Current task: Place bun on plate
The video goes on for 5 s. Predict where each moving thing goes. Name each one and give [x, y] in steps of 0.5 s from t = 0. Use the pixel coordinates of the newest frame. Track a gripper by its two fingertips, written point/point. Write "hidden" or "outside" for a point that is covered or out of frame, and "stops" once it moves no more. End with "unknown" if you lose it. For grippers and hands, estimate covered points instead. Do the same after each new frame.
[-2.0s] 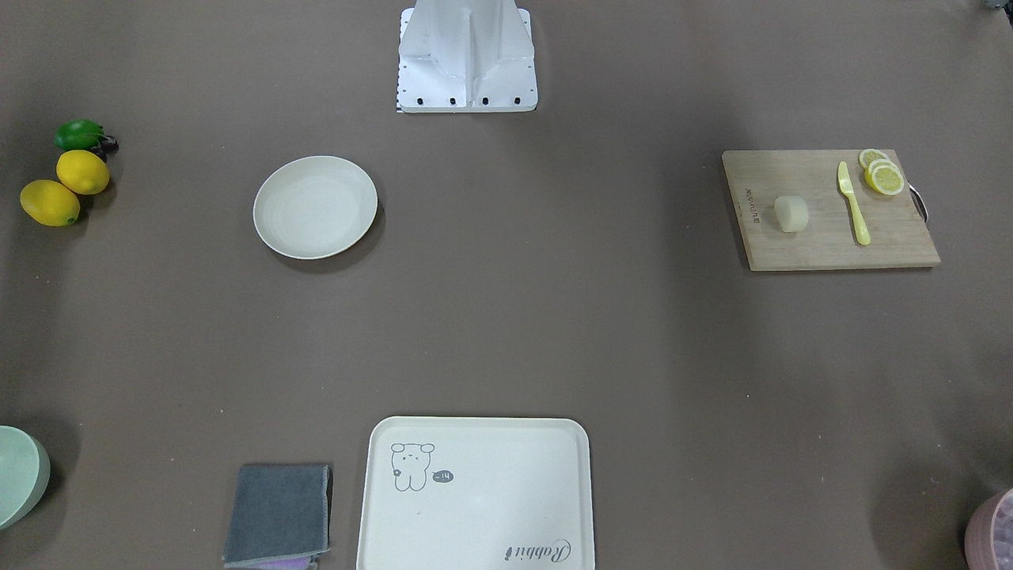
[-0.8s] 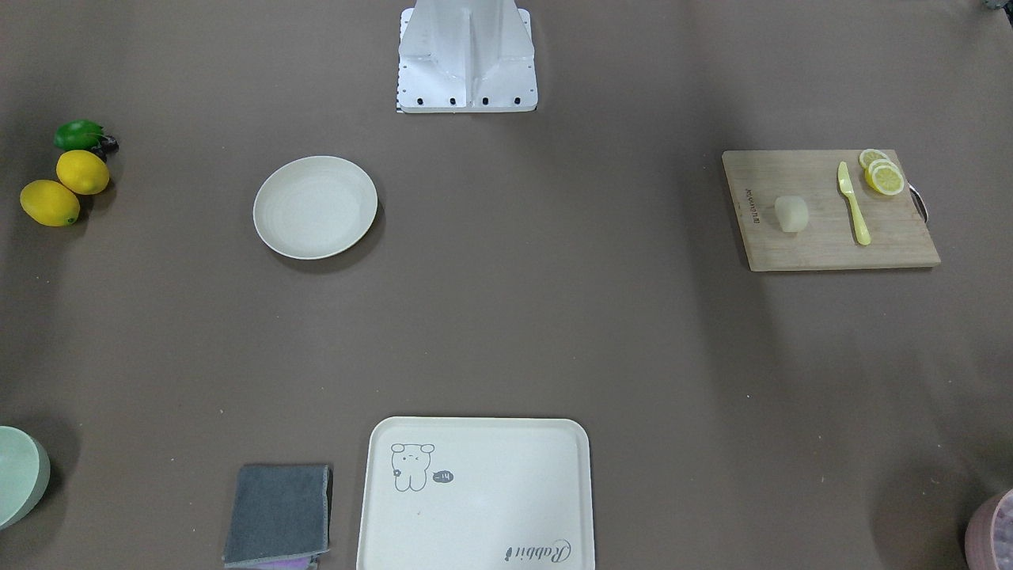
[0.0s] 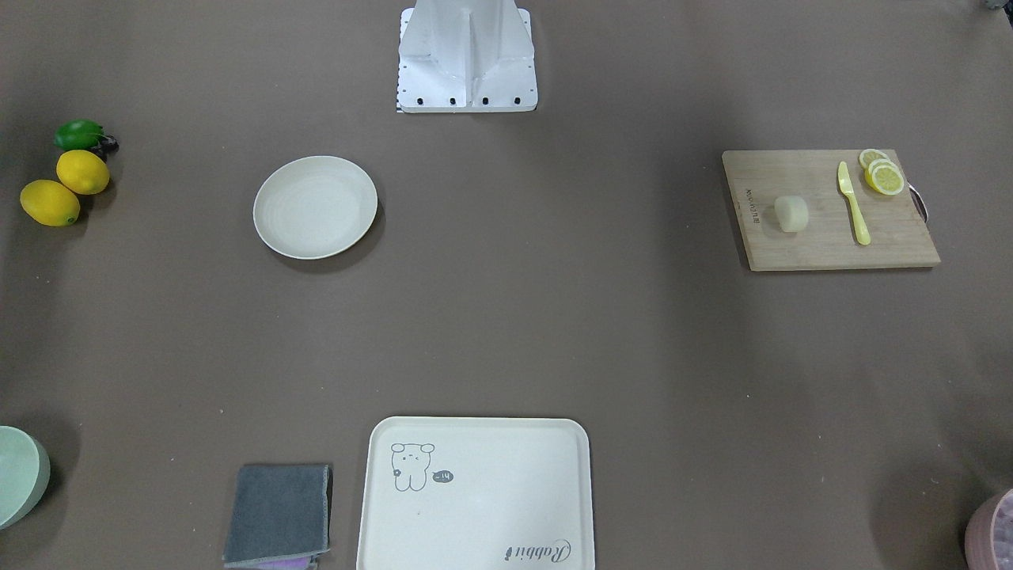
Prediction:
robot's left gripper: outside outside outside outside outside/[964, 212] [956, 229]/[906, 226] [930, 235]/[882, 233] [926, 236]/[878, 234] stops
robot's right gripper: outside outside outside outside [7, 256]/outside [166, 241]/[114, 259] [269, 221]/[237, 230] [277, 215]/[254, 222] [257, 225]/[236, 231] [278, 215]/[256, 222] [281, 212]/[270, 215]

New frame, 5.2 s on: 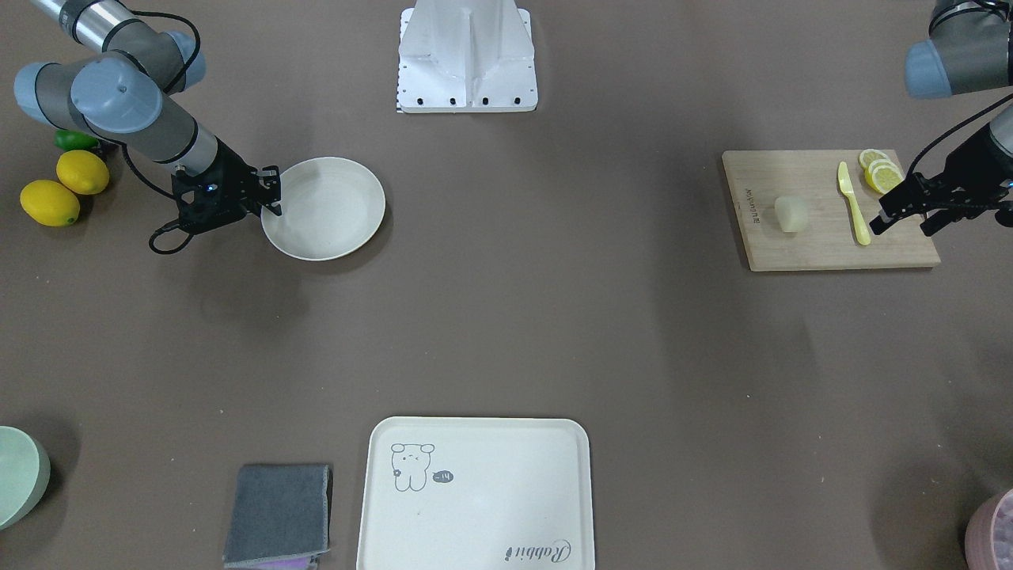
round white plate: [323, 209] [364, 219] [405, 230] [437, 239] [444, 244] stops
pale white bun: [790, 212] [790, 212] [790, 212] [790, 212] [789, 213] [784, 215] [746, 225] [644, 226] [529, 224] [482, 236] [457, 241]
robot's left gripper: [920, 230]/[873, 230] [870, 217]/[828, 224] [832, 216]/[791, 223] [816, 210]/[778, 216] [803, 211]/[775, 216] [786, 216]/[780, 216] [749, 225]/[744, 226] [657, 236]/[653, 236] [528, 225]/[524, 226] [466, 235]/[461, 236] [458, 242]/[446, 244]
robot's right gripper: [281, 213]/[278, 214] [318, 225]/[315, 225] [367, 234]/[365, 234] [382, 242]/[380, 242] [390, 246]/[387, 247] [394, 245]/[371, 250] [300, 245]/[246, 259] [169, 258]/[113, 275] [86, 258]/[25, 275] [68, 256]/[6, 272] [68, 256]/[6, 272]

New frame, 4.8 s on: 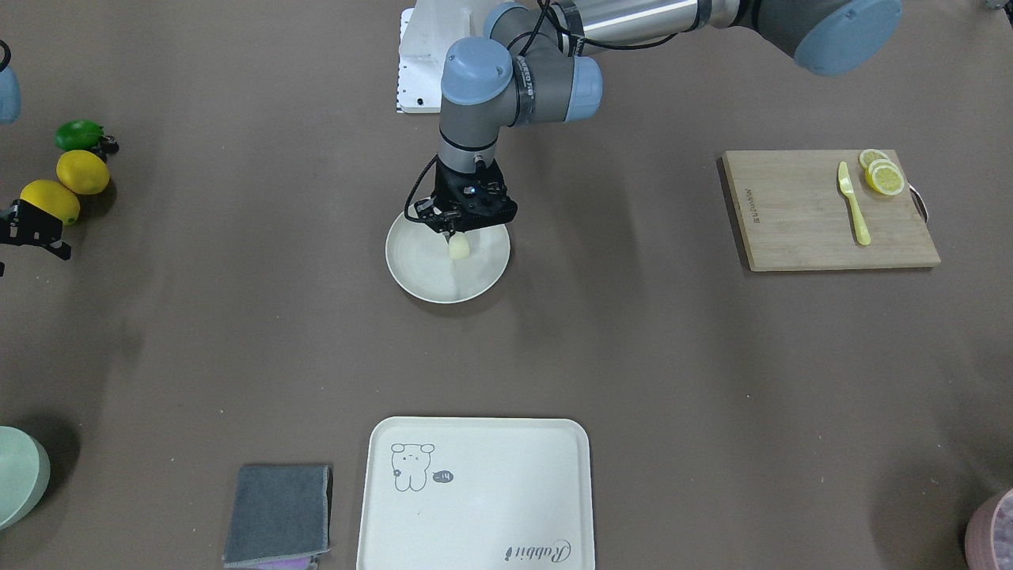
robot's left gripper: [458, 241]/[451, 242] [462, 241]/[442, 245] [478, 238]/[433, 247] [501, 238]/[450, 248] [665, 268]/[606, 273] [911, 291]/[841, 284] outside outside outside outside outside
robot's right gripper: [67, 256]/[5, 272] [72, 256]/[10, 273] [80, 257]/[18, 275] [66, 263]/[2, 282] [8, 266]/outside outside outside outside outside outside outside

